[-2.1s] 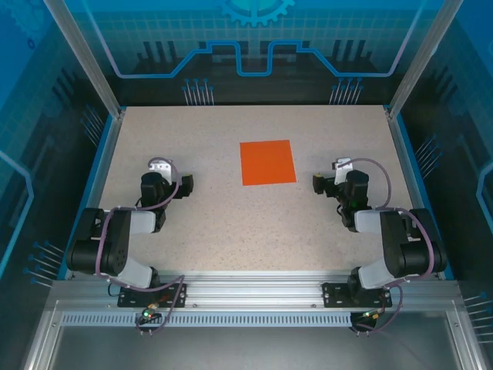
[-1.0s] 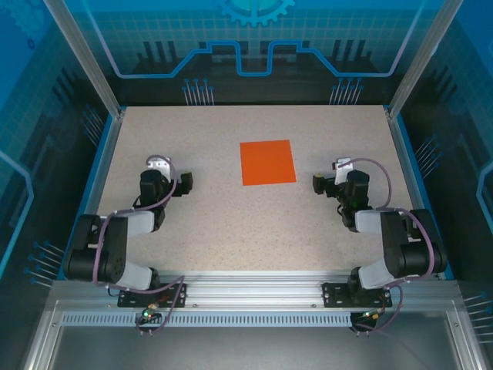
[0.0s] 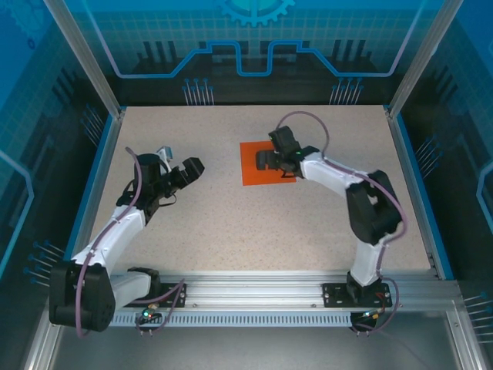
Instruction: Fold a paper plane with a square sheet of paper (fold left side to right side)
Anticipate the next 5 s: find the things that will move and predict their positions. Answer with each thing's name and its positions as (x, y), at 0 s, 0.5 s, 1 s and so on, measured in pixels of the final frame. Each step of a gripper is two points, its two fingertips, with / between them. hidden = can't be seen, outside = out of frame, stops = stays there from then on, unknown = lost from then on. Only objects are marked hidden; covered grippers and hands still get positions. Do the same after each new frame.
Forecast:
orange square paper: (268, 163) (268, 163) (268, 163) (260, 181) (257, 185) stops
robot's left gripper: (184, 177)/(201, 165) (189, 179)/(205, 167) (188, 179)/(205, 168) (188, 182)/(205, 170) (196, 184)/(211, 171) (233, 190)/(244, 181) (236, 197)/(248, 189) (237, 198)/(248, 191) (237, 198)/(248, 191) (237, 198)/(248, 190) (224, 183)/(235, 174)
robot's right gripper: (262, 160)/(288, 159) (253, 162)/(277, 162) (254, 172)/(278, 172) (247, 192)/(272, 192) (244, 186)/(270, 185) (262, 177)/(288, 179) (263, 187)/(289, 188) (263, 189)/(288, 192) (261, 190)/(284, 192) (258, 191)/(273, 192) (261, 189)/(266, 189)

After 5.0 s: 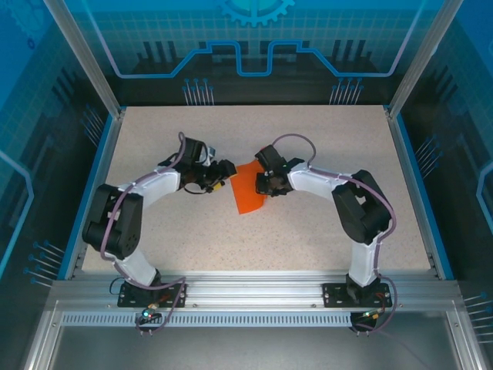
orange square paper: (255, 184) (260, 162) (271, 136) (270, 144) (268, 152) (264, 174) (258, 205) (257, 207) (264, 205) (267, 205) (268, 204)
robot's left gripper: (224, 184)/(236, 175) (211, 171)/(220, 159) (231, 156)/(236, 146) (250, 151)/(255, 143) (253, 156)/(253, 156) (246, 185)/(247, 185) (239, 207)/(241, 206) (238, 207)/(244, 205) (250, 201)/(260, 196) (258, 203)/(264, 200) (260, 202)/(262, 201)
robot's right gripper: (261, 189)/(266, 190) (264, 169)/(267, 170) (281, 146)/(283, 146) (282, 147)/(284, 148) (281, 155)/(286, 158) (289, 181)/(302, 186) (284, 205)/(287, 206) (278, 209)/(281, 210) (278, 211)/(281, 211) (277, 197)/(286, 200) (267, 195)/(277, 198)

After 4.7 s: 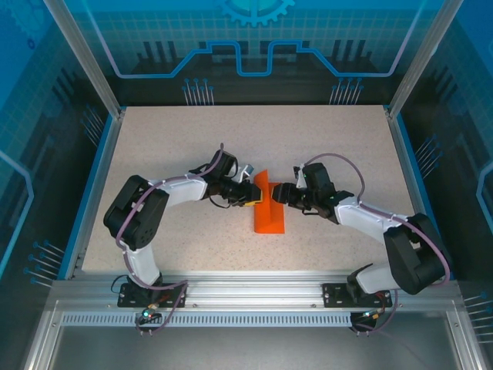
robot's right gripper: (273, 194)/(284, 197) (268, 197)/(273, 199) (274, 201)/(275, 201) (279, 205)/(281, 205) (279, 206)/(283, 207) (286, 196)/(301, 200) (293, 196)/(311, 201) (293, 196)/(311, 202) (291, 199)/(308, 204) (288, 202)/(305, 207) (284, 203)/(291, 205)

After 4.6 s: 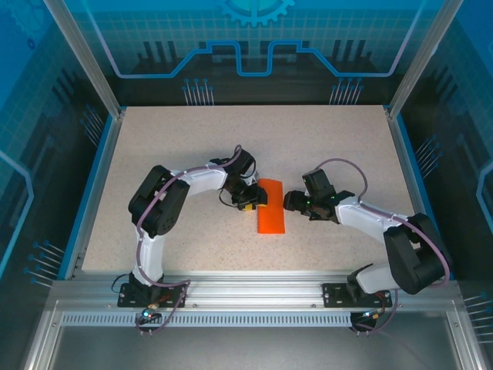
robot's left gripper: (255, 209)/(265, 207) (255, 209)/(265, 207) (255, 209)/(265, 207) (254, 209)/(266, 206) (253, 200)/(263, 198) (267, 205)/(269, 204) (260, 213)/(262, 213) (258, 215)/(260, 214) (249, 213)/(251, 212) (264, 211)/(266, 211) (263, 214)/(265, 213)
robot's right gripper: (288, 203)/(304, 207) (283, 203)/(288, 205) (279, 207)/(283, 208) stops

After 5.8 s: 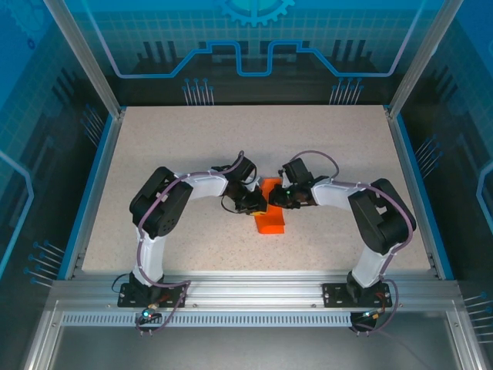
robot's left gripper: (263, 214)/(265, 213) (263, 215)/(266, 215) (259, 225)/(262, 224) (255, 232)/(258, 232) (262, 224)/(265, 223) (261, 229)/(264, 229) (259, 242)/(261, 242) (257, 217)/(259, 216) (261, 216)/(264, 215) stops
robot's right gripper: (270, 201)/(272, 202) (271, 203)/(274, 204) (272, 204)/(274, 204) (272, 204)/(274, 204) (272, 204)/(274, 204) (272, 204)/(274, 204) (272, 204)/(274, 205) (272, 204)/(274, 204) (272, 204)/(274, 204) (272, 200)/(275, 200) (272, 219)/(275, 219)

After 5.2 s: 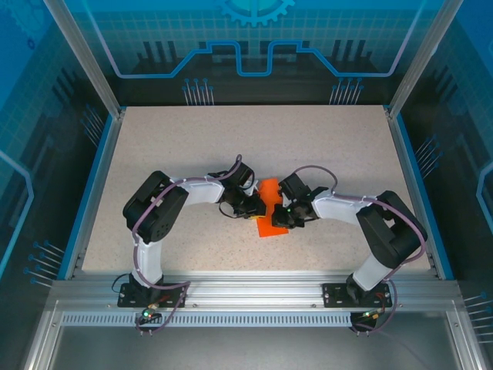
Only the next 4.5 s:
robot's left gripper: (261, 217)/(264, 217) (261, 210)/(264, 209) (262, 208)/(264, 207) (261, 210)/(262, 210) (258, 203)/(260, 203) (254, 185)/(256, 185) (250, 179)/(253, 179) (243, 173)/(249, 171) (256, 197)/(263, 196) (257, 198)/(263, 196)
robot's right gripper: (274, 224)/(276, 225) (275, 225)/(277, 225) (275, 225)/(277, 225) (275, 225)/(277, 225) (275, 225)/(277, 225) (275, 225)/(277, 226) (275, 225)/(277, 225) (270, 219)/(275, 221) (282, 205)/(298, 209) (282, 218)/(293, 222)

